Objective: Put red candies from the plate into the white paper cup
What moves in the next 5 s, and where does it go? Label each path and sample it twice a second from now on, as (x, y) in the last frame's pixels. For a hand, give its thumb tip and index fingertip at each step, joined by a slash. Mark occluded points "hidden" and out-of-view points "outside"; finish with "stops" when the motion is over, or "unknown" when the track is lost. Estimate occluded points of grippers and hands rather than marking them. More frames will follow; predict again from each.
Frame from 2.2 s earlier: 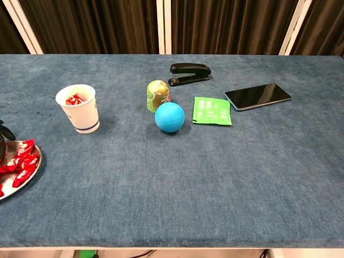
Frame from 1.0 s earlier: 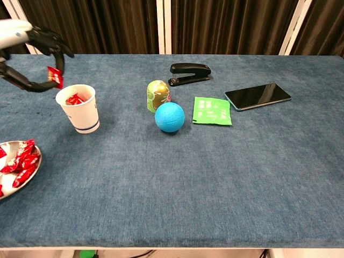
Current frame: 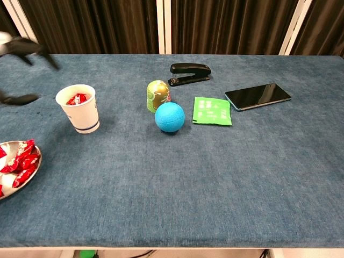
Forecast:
red wrapped candy: (1, 153) (1, 153) (1, 153) (1, 153) (1, 154) (1, 156) (0, 159) (0, 161) hidden (1, 127) (34, 73)
five-fingered robot hand: (38, 97)/(58, 69) (6, 144)/(22, 119) (0, 162)/(13, 135) (0, 166)/(4, 142) (0, 167)/(0, 146) (0, 169)/(0, 149) (0, 171)/(0, 152) (0, 172)/(0, 154) (0, 171)/(0, 155) (0, 134)/(1, 120) (42, 79)/(44, 69)

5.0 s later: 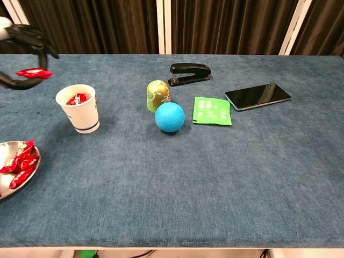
red wrapped candy: (34, 73) (68, 81) (78, 93) stops
red wrapped candy: (27, 162) (27, 162) (27, 162) (27, 162) (27, 162) (27, 162) (27, 162) (27, 162) (22, 164) (21, 154) (2, 104)
five-fingered robot hand: (42, 79)/(44, 69) (74, 87)/(76, 78) (76, 90)/(88, 77) (27, 105)/(41, 90) (4, 142)/(19, 124) (10, 164)/(26, 145) (14, 170)/(32, 149) (16, 173)/(32, 154) (15, 174)/(25, 157) (11, 166)/(21, 147) (0, 112)/(2, 95)

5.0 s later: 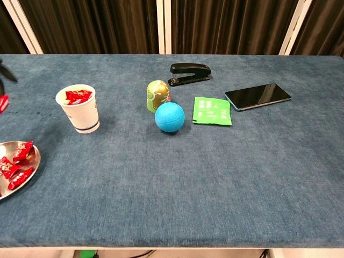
red wrapped candy: (2, 104) (50, 84) (74, 89) (77, 94) (74, 98) stops
red wrapped candy: (8, 168) (8, 168) (8, 168) (8, 168) (8, 168) (8, 168) (8, 168) (8, 168) (8, 168) (4, 168) (0, 129)
five-fingered robot hand: (0, 112)/(2, 95) (47, 93)/(51, 77) (69, 97)/(75, 82) (69, 98)/(82, 79) (30, 99)/(46, 78) (0, 150)/(10, 126) (0, 173)/(7, 150) (0, 176)/(10, 157) (0, 178)/(11, 162) (0, 177)/(5, 161) (0, 137)/(0, 121)

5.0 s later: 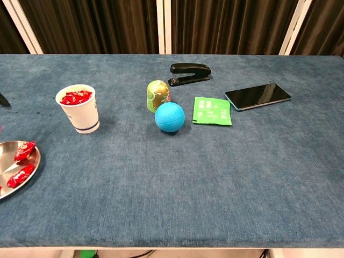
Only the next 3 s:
red wrapped candy: (0, 129) (21, 80) (60, 80) (71, 87) (75, 87) stops
five-fingered robot hand: (0, 137)/(0, 121) (21, 86)/(24, 72) (61, 85)/(63, 74) (72, 93)/(75, 82) (73, 93)/(84, 83) (64, 83)/(81, 66) outside

